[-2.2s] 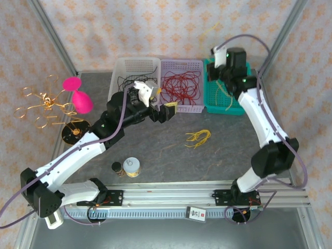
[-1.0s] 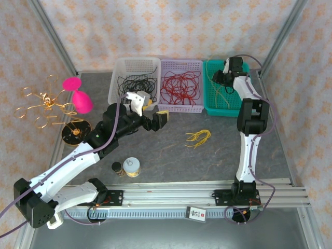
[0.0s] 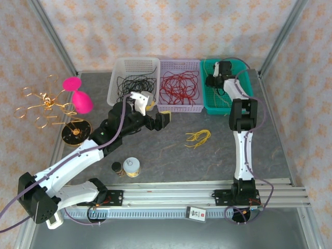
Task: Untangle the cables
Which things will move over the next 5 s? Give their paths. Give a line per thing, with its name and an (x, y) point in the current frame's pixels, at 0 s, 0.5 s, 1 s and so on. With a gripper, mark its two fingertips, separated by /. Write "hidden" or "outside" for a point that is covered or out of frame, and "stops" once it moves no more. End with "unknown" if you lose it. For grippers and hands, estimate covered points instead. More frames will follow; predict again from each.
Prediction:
yellow cable: (199, 138) (199, 138) (199, 138) (199, 138) (199, 138) (199, 138) (196, 124) (189, 129) (186, 130) (185, 128) (183, 127)
tangled yellow cable bundle: (199, 138) (199, 138) (199, 138) (199, 138) (199, 138) (199, 138) (196, 124) (188, 129) (186, 130) (184, 128) (183, 127)
robot's left gripper: (154, 102)/(170, 111) (155, 103)/(171, 112) (156, 103)/(171, 111) (154, 111)/(168, 119) (152, 123)/(166, 129) (161, 126)/(169, 133) (177, 123)/(183, 134) (190, 113)/(193, 120) (192, 117)/(192, 117) (189, 117)/(189, 117) (189, 119)/(189, 120)
robot's right gripper: (207, 82)/(209, 82) (212, 83)/(213, 83) (212, 75)/(218, 78) (221, 71)/(228, 73) (197, 121)/(205, 122) (199, 127)/(204, 128) (200, 107)/(200, 107) (190, 109)/(190, 109) (188, 107)/(192, 108) (202, 118)/(208, 121) (189, 119)/(195, 121)

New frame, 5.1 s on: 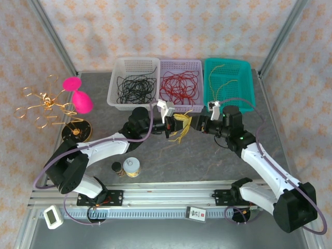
yellow cable: (183, 127) (183, 126) (180, 131) (184, 132) (185, 126) (189, 120) (184, 125) (180, 128) (178, 130) (177, 131) (171, 106)
tangled yellow cable bundle: (183, 127) (182, 126) (179, 130) (183, 129) (183, 124) (186, 118) (181, 122) (179, 125) (177, 127) (176, 126) (169, 101)
robot's left gripper: (188, 120)/(188, 120) (189, 119)/(189, 120) (186, 113)/(186, 114) (181, 100)/(181, 100) (172, 94)/(172, 94) (157, 81)/(158, 81) (157, 78)/(158, 78) (168, 96)/(168, 96) (169, 95)/(169, 95) (169, 81)/(169, 82) (165, 52)/(165, 52)
robot's right gripper: (189, 120)/(195, 121) (182, 133)/(188, 133) (186, 134)/(186, 134) (190, 136)/(190, 136) (193, 133)/(193, 133) (198, 127)/(198, 127) (193, 129)/(196, 130) (188, 135)/(195, 135) (167, 129)/(174, 123) (172, 116)/(175, 115) (175, 118)/(181, 117)

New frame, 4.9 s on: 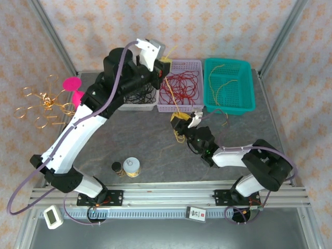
yellow cable: (179, 125) (136, 30) (153, 96) (160, 131) (176, 147) (184, 150) (179, 145) (178, 145) (180, 128) (186, 123) (169, 128)
tangled yellow cable bundle: (178, 119) (135, 29) (151, 93) (159, 127) (175, 143) (182, 146) (178, 142) (177, 142) (178, 127) (182, 124) (168, 128)
robot's left gripper: (168, 59)/(169, 59) outside (150, 55)/(151, 55) (162, 85)/(162, 85) (168, 99)/(168, 99) (169, 106)/(170, 106) (170, 108)/(170, 108) (169, 108)/(169, 108) (162, 113)/(162, 113) (148, 129)/(149, 129) (138, 122)/(139, 122)
robot's right gripper: (174, 116)/(180, 116) (187, 134)/(192, 135) (181, 124)/(190, 123) (181, 123)/(190, 122) (178, 137)/(186, 135) (194, 128)/(201, 131) (183, 144)/(191, 143) (180, 145)/(188, 141) (187, 127)/(188, 127) (193, 120)/(193, 120) (193, 121)/(194, 121)

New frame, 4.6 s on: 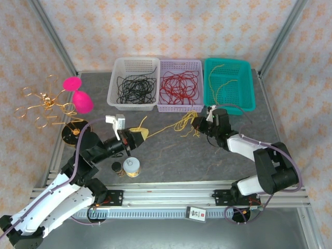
yellow cable: (187, 123) (165, 129) (143, 136) (164, 140) (181, 140) (174, 137) (177, 139) (181, 142) (185, 145) (186, 143) (186, 141)
tangled yellow cable bundle: (183, 124) (164, 129) (144, 133) (163, 136) (179, 133) (176, 129) (178, 130) (182, 132) (186, 135) (190, 133) (193, 131)
robot's left gripper: (147, 130)/(147, 130) (139, 118)/(140, 118) (152, 105)/(152, 105) (157, 109)/(157, 109) (164, 110)/(164, 110) (156, 112)/(165, 116) (161, 132)/(166, 132) (170, 139)/(175, 138) (176, 139)/(181, 139) (179, 141)/(183, 141) (176, 138)/(177, 138)
robot's right gripper: (194, 121)/(194, 121) (193, 122)/(194, 122) (190, 139)/(199, 138) (176, 136)/(184, 132) (171, 131)/(177, 126) (175, 119)/(175, 119) (179, 117)/(179, 117) (180, 118)/(180, 118) (180, 119)/(180, 119) (182, 119)/(182, 118) (193, 115)/(193, 115)

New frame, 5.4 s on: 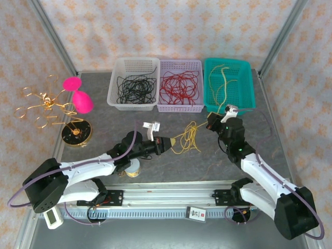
yellow cable: (187, 140) (173, 130) (147, 113) (121, 89) (171, 87) (188, 80) (205, 74) (223, 65) (223, 74) (222, 80) (220, 74)
tangled yellow cable bundle: (196, 129) (203, 126) (208, 127) (207, 135) (184, 144) stops
robot's left gripper: (175, 140)/(175, 140) (157, 134)/(157, 134) (129, 109)/(129, 109) (118, 89)/(119, 89) (153, 85)/(153, 85) (173, 91)/(173, 91) (182, 96)/(184, 97) (171, 101)/(177, 105) (161, 111)/(167, 114) stops
robot's right gripper: (212, 113)/(212, 113) (227, 113)/(227, 113) (228, 122)/(228, 122) (218, 128)/(218, 128) (205, 121)/(216, 124) (197, 86)/(205, 84) (182, 80)/(182, 79) (212, 43)/(212, 43) (209, 58)/(209, 58) (219, 58)/(219, 58) (227, 35)/(227, 35)

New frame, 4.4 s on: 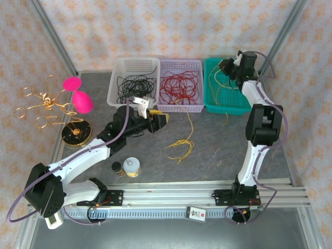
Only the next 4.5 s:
yellow cable: (223, 81) (221, 75) (219, 74) (219, 86) (222, 92) (222, 90) (222, 88) (221, 90) (223, 93) (221, 88)
robot's right gripper: (220, 64)/(220, 64) (228, 38)/(228, 38) (213, 53)/(213, 53) (222, 64)/(222, 64) (216, 80)/(216, 80) (213, 75)/(219, 80) (217, 65)/(224, 72) (220, 66)/(227, 71) (220, 83)/(223, 87) (220, 71)/(225, 77)

